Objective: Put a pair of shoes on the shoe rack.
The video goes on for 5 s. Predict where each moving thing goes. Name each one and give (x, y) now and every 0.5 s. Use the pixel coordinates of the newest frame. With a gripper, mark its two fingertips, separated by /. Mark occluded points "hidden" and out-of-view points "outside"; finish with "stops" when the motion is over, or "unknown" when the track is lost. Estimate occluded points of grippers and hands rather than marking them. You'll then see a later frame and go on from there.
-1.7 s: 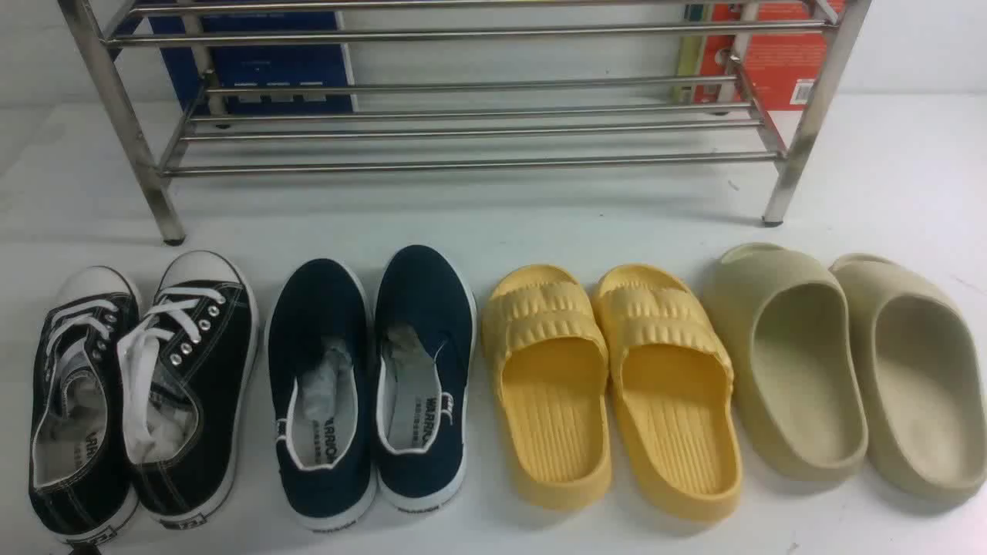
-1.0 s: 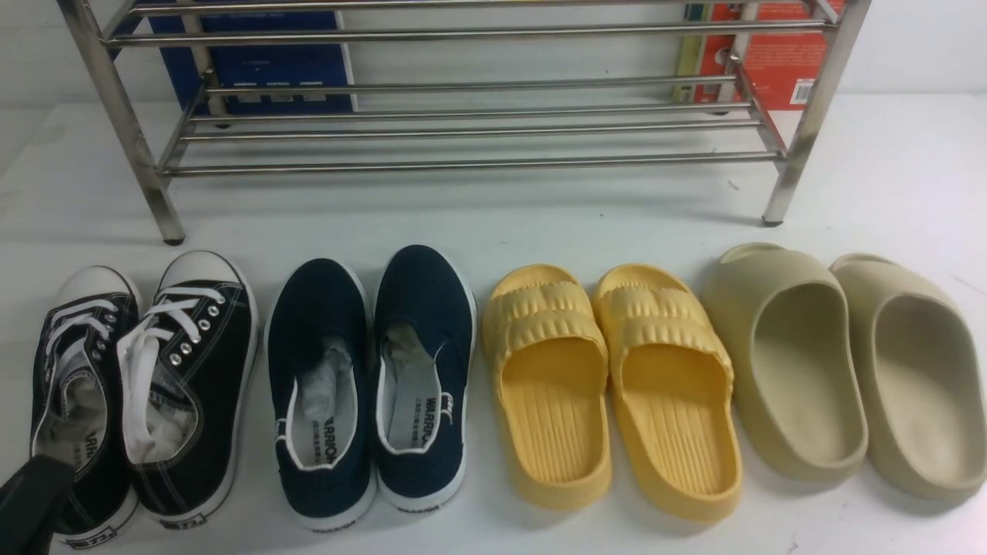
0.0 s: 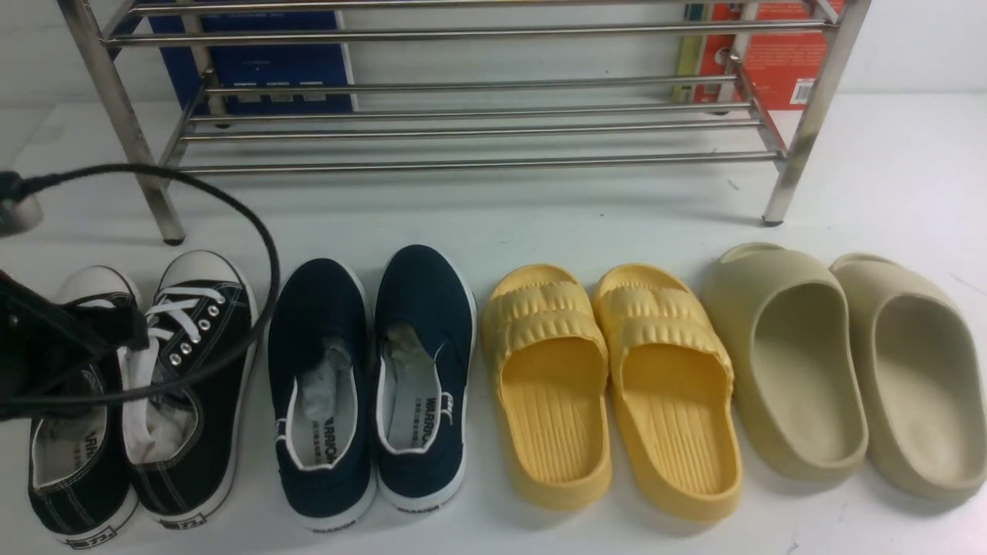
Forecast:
black lace-up sneaker: (85, 404) (85, 404) (85, 404) (85, 404) (61, 381) (37, 358) (47, 330) (189, 286) (254, 217) (263, 169) (253, 141)
robot's left gripper: (71, 397)/(71, 397) outside outside/(62, 438) outside/(63, 422) (28, 481)/(65, 466) (17, 473)/(18, 473) outside (140, 351)/(141, 351) (197, 258)/(198, 258) (228, 208)/(229, 207) (208, 186)/(209, 185)

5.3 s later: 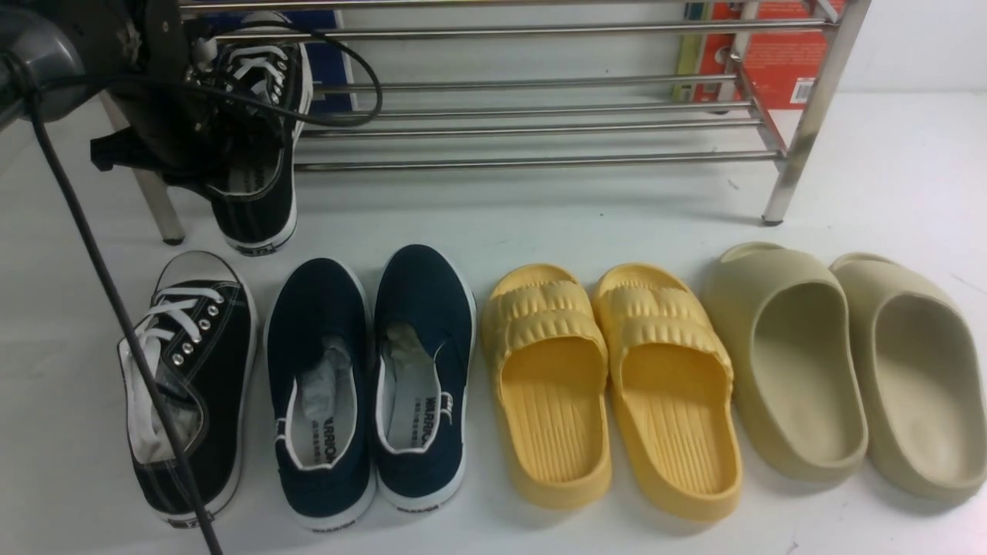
robot's left gripper: (218, 186)/(219, 186) (215, 173)/(215, 173) (212, 165)/(213, 165) (208, 149)/(217, 148) (190, 137)/(218, 131) (185, 178)/(203, 175) (237, 269)/(237, 269) (248, 217)/(248, 217) (253, 186)/(253, 186) (255, 188)/(255, 188) (211, 214)/(211, 214)

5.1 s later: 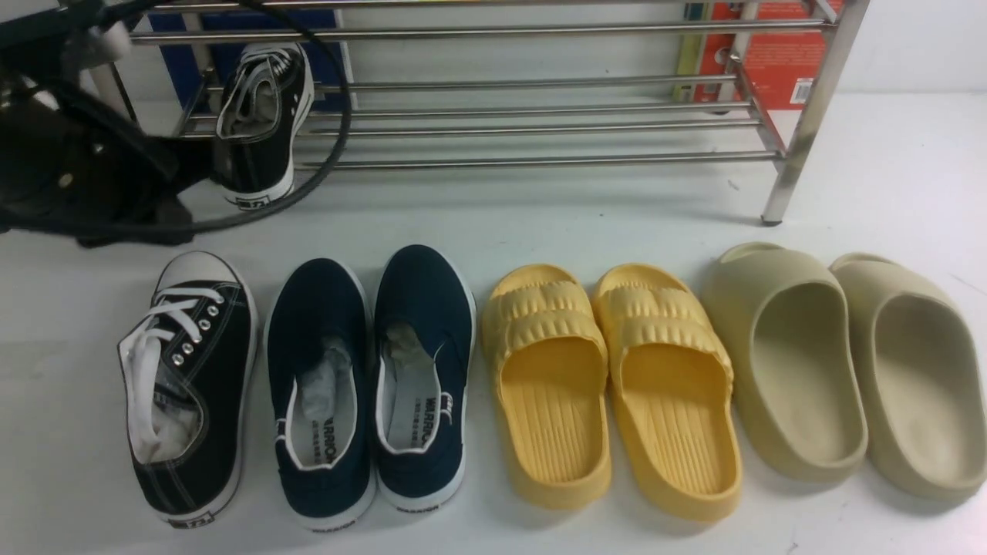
black lace-up sneaker: (188, 388) (188, 388) (188, 388) (188, 388) (181, 397) (148, 439) (140, 388) (251, 271) (356, 168) (344, 131) (342, 121)
robot's left gripper: (190, 223)/(190, 223) (114, 436)/(125, 434) (210, 446)/(244, 439) (160, 419)/(198, 414) (182, 460)/(223, 455) (206, 471)/(206, 471) (156, 434)/(156, 434) (321, 315)/(321, 315) (391, 213)/(391, 213) (379, 168)/(379, 168) (381, 153)/(381, 153)

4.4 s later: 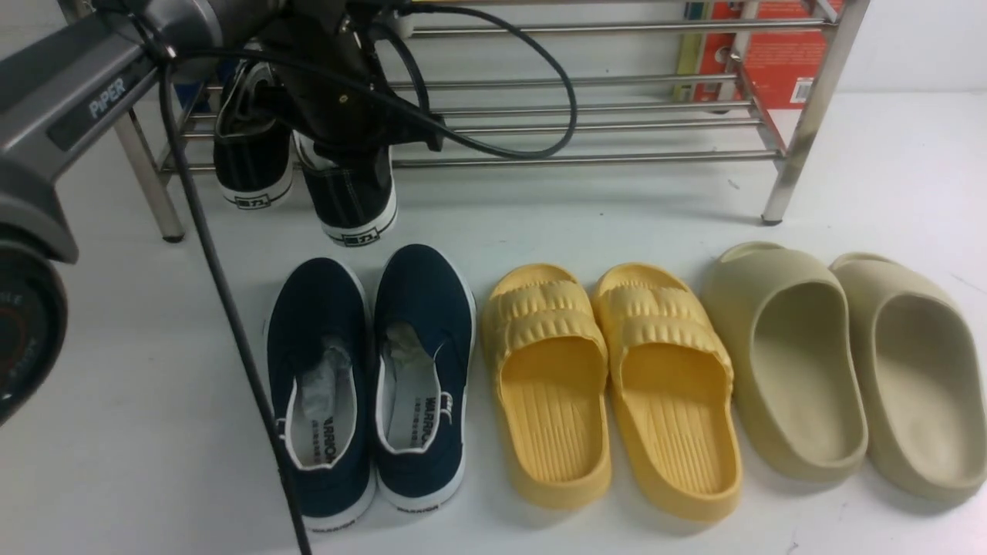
black lace-up sneaker: (344, 133) (342, 123) (341, 113) (340, 104) (342, 102) (339, 105) (349, 118) stops
robot's left gripper: (377, 175)/(377, 175) (380, 155)/(380, 155) (380, 144)/(380, 144) (372, 133)/(372, 133) (372, 135)/(372, 135) (364, 132)/(369, 134) (353, 87)/(370, 93) (353, 73)/(375, 77) (248, 76)/(248, 76) (118, 366)/(118, 366) (99, 428)/(99, 428)

